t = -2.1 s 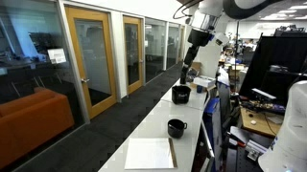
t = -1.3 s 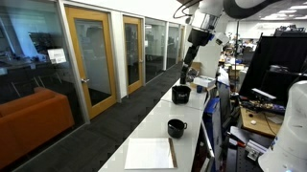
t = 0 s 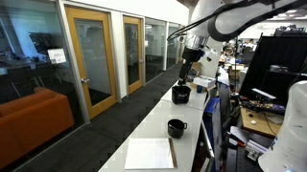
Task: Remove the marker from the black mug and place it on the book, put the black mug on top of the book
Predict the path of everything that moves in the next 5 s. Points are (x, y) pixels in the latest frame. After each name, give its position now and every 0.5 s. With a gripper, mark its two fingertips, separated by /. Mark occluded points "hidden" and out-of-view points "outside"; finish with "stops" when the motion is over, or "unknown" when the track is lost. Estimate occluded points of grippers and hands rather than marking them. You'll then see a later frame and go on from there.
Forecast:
gripper: (183, 78)/(180, 84) (184, 83)/(180, 89) (182, 89)/(179, 96) (182, 92)/(179, 99) (184, 100)/(179, 108) (181, 102)/(177, 110) (181, 102)/(176, 110) (180, 105)/(176, 113) (178, 116)/(174, 124) (175, 116)/(171, 123) (178, 115)/(175, 122)

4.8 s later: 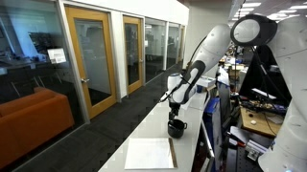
gripper: (176, 116)/(172, 123) (179, 114)/(175, 121) (178, 113)/(175, 120) (178, 113)/(175, 120) (178, 113)/(175, 120) (178, 113)/(175, 120) (179, 114)/(176, 121) (182, 116)/(179, 124) (176, 119)/(174, 127) (174, 122)/(172, 130) (170, 119)/(168, 127)

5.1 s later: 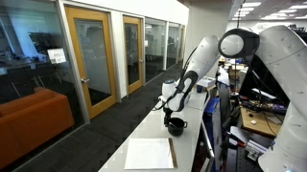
gripper: (169, 118)/(167, 126) (169, 115)/(166, 123) (175, 110)/(172, 118) (178, 114)/(176, 120) (179, 117)/(177, 123) (180, 121)/(178, 127) (177, 121)/(176, 126) (178, 126)/(178, 131) (179, 131)/(179, 132) (176, 128)/(176, 130) (174, 122)/(173, 124)

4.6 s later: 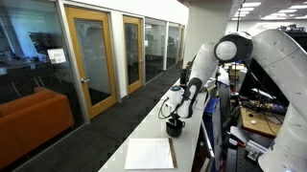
marker with black cap: (174, 127) (171, 121) (168, 116) (170, 122) (173, 131) (176, 141) (175, 144) (171, 142) stops
gripper: (176, 127)/(176, 128) (173, 121)/(173, 123) (169, 117)/(168, 119) (170, 123)/(170, 125) (176, 133)/(176, 136) (178, 143)/(179, 146) (176, 145)/(177, 148) (172, 144)/(173, 147) (171, 141)/(173, 149) (164, 131)/(165, 141) (167, 116)/(167, 126)

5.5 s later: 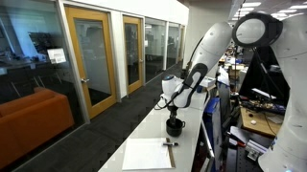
black mug: (175, 128) (175, 128) (175, 128) (175, 128) (177, 127) (179, 125) (169, 119) (165, 119) (168, 126) (171, 136) (170, 142)
gripper: (175, 116)/(174, 125) (179, 121)/(178, 130) (181, 125)/(180, 134) (181, 128)/(181, 135) (181, 131)/(181, 133) (178, 131)/(178, 131) (167, 124)/(167, 125) (164, 125)/(164, 125) (168, 132)/(168, 133) (173, 142)/(173, 143) (174, 151)/(175, 152)

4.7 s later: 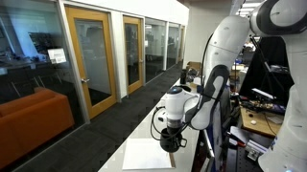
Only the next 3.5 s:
black mug: (171, 140) (169, 144) (167, 148) (165, 149) (163, 150) stops
gripper: (174, 148)/(174, 148) (175, 153)/(176, 154) (172, 155)/(172, 156) (166, 156)/(166, 157) (165, 157)/(166, 157) (164, 154)/(168, 160) (161, 147)/(166, 160) (158, 132)/(161, 144)

